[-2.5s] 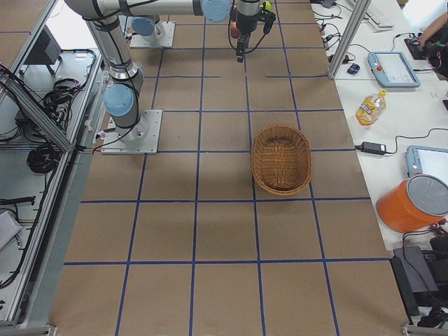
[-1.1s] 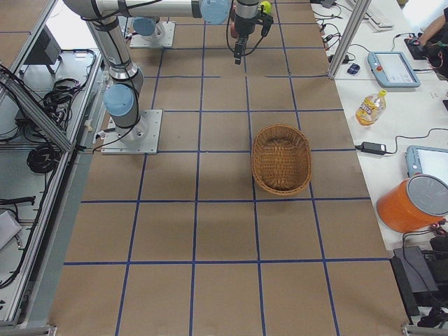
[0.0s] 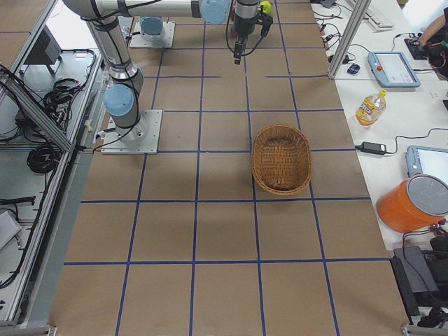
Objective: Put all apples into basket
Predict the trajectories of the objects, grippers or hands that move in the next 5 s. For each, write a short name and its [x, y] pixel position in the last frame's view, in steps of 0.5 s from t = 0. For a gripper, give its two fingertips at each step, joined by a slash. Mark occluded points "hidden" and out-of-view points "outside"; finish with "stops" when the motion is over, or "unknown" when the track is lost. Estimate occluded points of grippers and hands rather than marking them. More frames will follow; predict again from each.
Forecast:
red apple: [237, 30] hidden hidden hidden hidden [249, 44] [250, 59] [250, 69] stops
robot's left gripper: [236, 14]/[237, 22] [235, 21]/[236, 29] [235, 26]/[236, 33] [239, 26]/[240, 32] [245, 25]/[246, 31] [252, 41]/[255, 47] [252, 59]/[256, 66] [250, 66]/[253, 73] [259, 47]/[264, 55] [259, 2]/[261, 11] outside
robot's right gripper: [242, 51]/[237, 64] [241, 49]/[236, 62] [242, 50]/[237, 63] [242, 49]/[237, 62] [241, 49]/[236, 62] [238, 51]/[233, 64] [236, 49]/[232, 63] [236, 50]/[234, 64] [251, 61]/[249, 75] [259, 66]/[255, 78] [257, 64]/[251, 75]

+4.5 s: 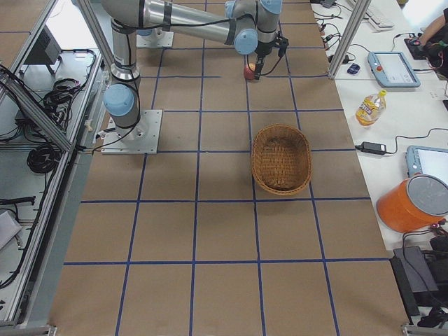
red apple: [250, 71] [250, 71] [250, 71] [250, 71] [250, 71] [250, 71] [250, 71] [251, 74] [258, 90] [264, 107] [271, 124]
dark red apple: hidden hidden hidden [235, 11] [235, 11] [235, 11] [236, 11] [238, 11] [242, 18] [245, 25] [249, 33]
robot's left gripper: outside/[260, 9] outside outside outside outside/[236, 6] [234, 7]/[236, 13] [234, 10]/[235, 15] [237, 5]/[238, 10] outside/[243, 3] [244, 6]/[244, 11] [248, 30]/[250, 37]
robot's right gripper: [259, 65]/[255, 78] [257, 64]/[251, 75] [254, 62]/[247, 73] [254, 62]/[248, 73] [253, 65]/[246, 75] [254, 61]/[247, 72] [252, 64]/[246, 74] [253, 68]/[247, 76] [261, 62]/[254, 71] [266, 78]/[261, 88] [273, 120]/[271, 133]

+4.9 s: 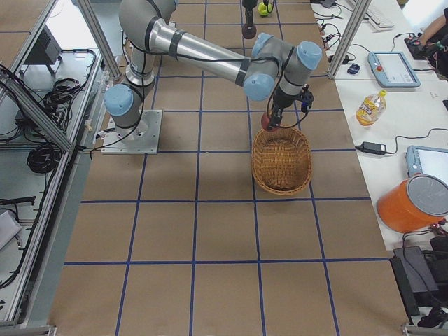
red apple: [270, 121] [279, 142] [279, 152] [277, 156] stops
dark red apple: [249, 31] [254, 48] [253, 62] [252, 68] [252, 70] hidden [252, 70] stops
robot's left gripper: [247, 27]/[249, 34] [252, 48]/[255, 54] [250, 60]/[255, 66] [251, 55]/[257, 63] [257, 19]/[261, 26] outside outside outside [261, 2]/[263, 4] [265, 6]/[266, 9] [267, 7]/[268, 10]
robot's right gripper: [271, 115]/[268, 129] [283, 140]/[282, 154] [280, 148]/[279, 161] [276, 151]/[276, 165] [279, 143]/[279, 160] [277, 95]/[275, 110] [270, 63]/[265, 75] [266, 59]/[260, 70] [263, 60]/[257, 71] [260, 63]/[254, 73] [257, 66]/[251, 76]

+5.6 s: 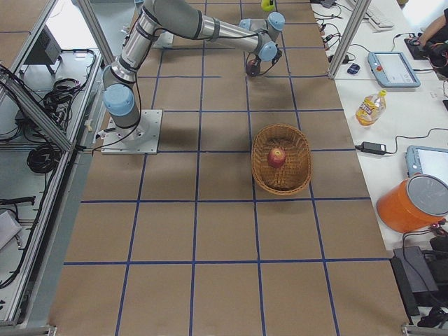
dark red apple: [253, 68] [265, 92] [277, 117] [285, 151] [285, 168] [283, 176] [282, 180] stops
green apple: [267, 4] [269, 17] [271, 29] [265, 51] [259, 62] [254, 66] hidden hidden hidden [252, 68] [252, 68]
robot's left gripper: [271, 2]/[271, 5] [273, 6]/[274, 9] [273, 27]/[276, 32] [267, 52]/[271, 59] [261, 61]/[264, 68] [255, 62]/[258, 70] [263, 41]/[266, 49] [262, 1]/[264, 10] outside outside outside
robot's right gripper: [256, 66]/[251, 74] [271, 72]/[267, 83] [281, 114]/[281, 128] [286, 150]/[289, 166] [285, 165]/[289, 181] [281, 168]/[284, 184] [276, 157]/[279, 176] [274, 106]/[272, 122] [270, 69]/[265, 82] [267, 60]/[260, 70] [263, 58]/[257, 69]

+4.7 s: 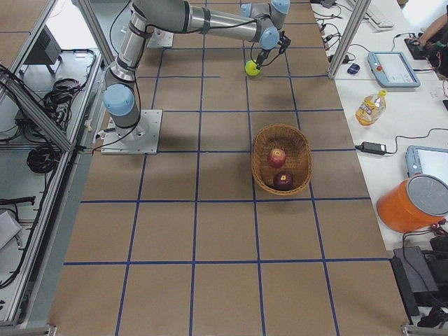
green apple: [252, 68] [252, 68] [252, 66] [251, 64] [260, 73] [271, 87] [275, 104] [271, 125] [267, 145] stops
robot's right gripper: [265, 59]/[258, 69] [262, 59]/[256, 69] [257, 61]/[253, 71] [253, 64]/[250, 73] [259, 60]/[255, 68] [277, 79]/[274, 90] [284, 119]/[282, 132] [280, 131]/[278, 144] [277, 133]/[275, 148] [275, 114]/[273, 130] [255, 68]/[251, 82]

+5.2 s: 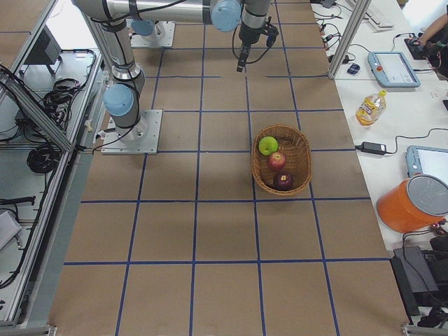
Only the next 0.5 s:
robot's right gripper: [244, 58]/[240, 72] [230, 51]/[226, 64]

